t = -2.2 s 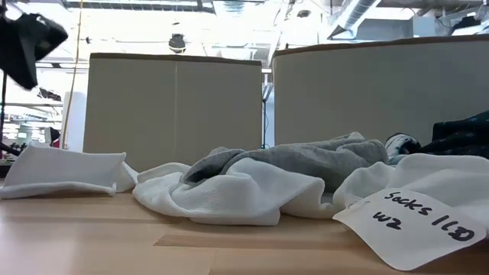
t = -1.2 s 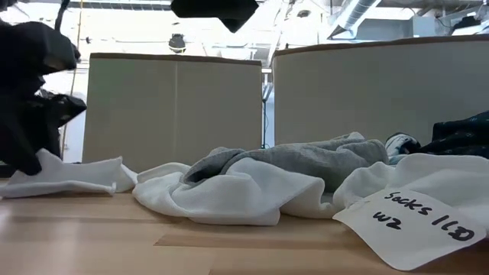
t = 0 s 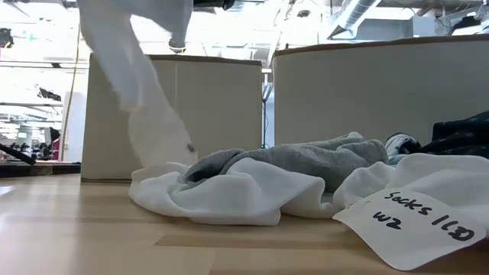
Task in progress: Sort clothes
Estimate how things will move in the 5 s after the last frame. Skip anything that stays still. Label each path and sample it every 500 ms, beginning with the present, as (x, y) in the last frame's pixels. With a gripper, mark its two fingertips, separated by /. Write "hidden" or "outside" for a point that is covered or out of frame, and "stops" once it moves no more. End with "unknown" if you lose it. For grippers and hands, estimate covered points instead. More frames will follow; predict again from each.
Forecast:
white sock with dark logo: (139, 69) (152, 51) (158, 43) (178, 28) (207, 14) (209, 25) (203, 37) (204, 48) hidden hidden hidden
left gripper: outside outside outside outside (26, 8)/(69, 22) (10, 42)/(65, 57) (21, 47)/(76, 60) (42, 76)/(94, 84) (76, 100)/(118, 103) (104, 120)/(138, 121) (123, 148)/(155, 146)
right gripper: (180, 4)/(195, 6) (172, 2)/(186, 4) outside outside outside (206, 3)/(212, 8) (203, 30)/(210, 32) (202, 54)/(211, 56) (203, 59)/(219, 66) outside outside

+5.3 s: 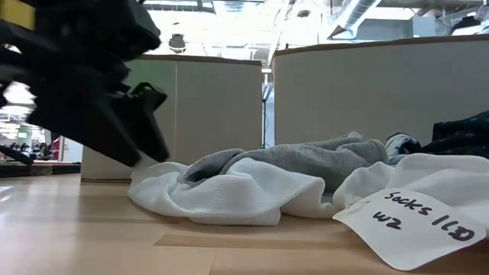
white ribbed sock: (228, 194) (225, 194) (202, 154) (166, 118) (171, 86) (153, 52) (126, 43) (178, 43) (219, 8) (227, 6) (230, 4)
gray sock: (294, 164) (292, 164) (289, 162) (265, 182) (255, 190) stops
left gripper: (135, 165)/(165, 160) (144, 193)/(157, 177) (152, 77)/(162, 67) outside outside outside outside outside outside outside (48, 37)/(92, 47)
right gripper: outside outside outside (234, 15)/(298, 37) (206, 7)/(240, 36) (195, 1)/(232, 27) (218, 0)/(250, 22) outside outside outside outside

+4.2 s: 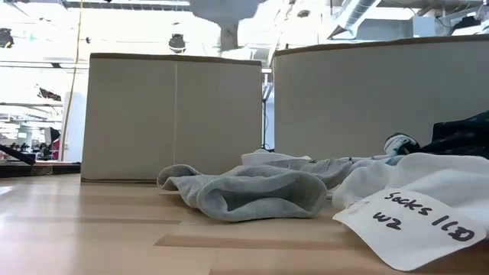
white ribbed sock: (225, 8) (228, 5) (231, 3) (227, 7) (229, 4) (234, 3) (237, 8) (230, 21) (202, 42) (186, 52) hidden
left gripper: outside outside (48, 37)/(92, 47) (29, 29)/(79, 41) (25, 27)/(75, 37) (25, 39)/(74, 45) (31, 53)/(79, 57) (49, 58)/(92, 63) (32, 38)/(84, 54) (21, 28)/(79, 50) (20, 27)/(79, 49)
right gripper: outside outside outside outside outside outside outside outside (205, 24)/(215, 26) (188, 50)/(197, 53) (191, 61)/(203, 65)

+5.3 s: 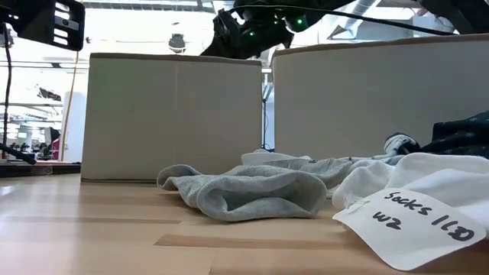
white ribbed sock: hidden (205, 54) (199, 46) (212, 34) hidden hidden hidden hidden hidden hidden hidden
left gripper: (20, 27)/(79, 49) (21, 28)/(79, 50) (21, 29)/(79, 52) (21, 31)/(79, 55) (24, 31)/(81, 56) (27, 32)/(83, 57) (46, 33)/(100, 62) (70, 34)/(122, 68) (113, 53)/(158, 66) (123, 44)/(167, 58) (129, 43)/(172, 58)
right gripper: (193, 61)/(206, 67) (195, 40)/(211, 49) (197, 14)/(212, 21) (214, 0)/(226, 4) outside outside outside outside outside (485, 172)/(455, 141) (473, 178)/(445, 154)

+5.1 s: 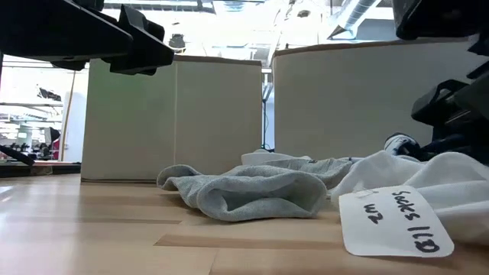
white sock with handwritten tag: (425, 193) (398, 150) (371, 107) (328, 88) (279, 80) (230, 48) (215, 45) (209, 49) (210, 24) (210, 5) (199, 29)
left gripper: (131, 44)/(173, 59) (138, 31)/(173, 38) (145, 19)/(173, 17) (147, 42)/(175, 32) (162, 63)/(183, 37) (159, 56)/(187, 25) (163, 40)/(186, 16) (167, 21)/(185, 7) outside outside outside

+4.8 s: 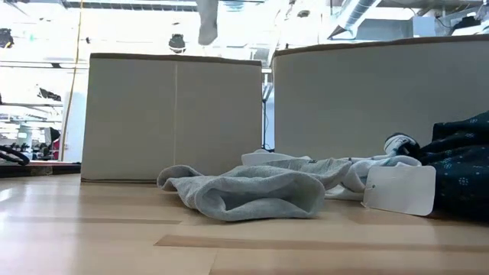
white sock with handwritten tag: (207, 17) (186, 48) hidden hidden hidden hidden hidden hidden hidden hidden hidden
left gripper: outside (184, 47)/(192, 44) (174, 75)/(186, 72) outside outside outside (212, 115)/(244, 105) (236, 129)/(255, 121) (244, 159)/(260, 150) (251, 168)/(263, 160) (250, 162)/(255, 153)

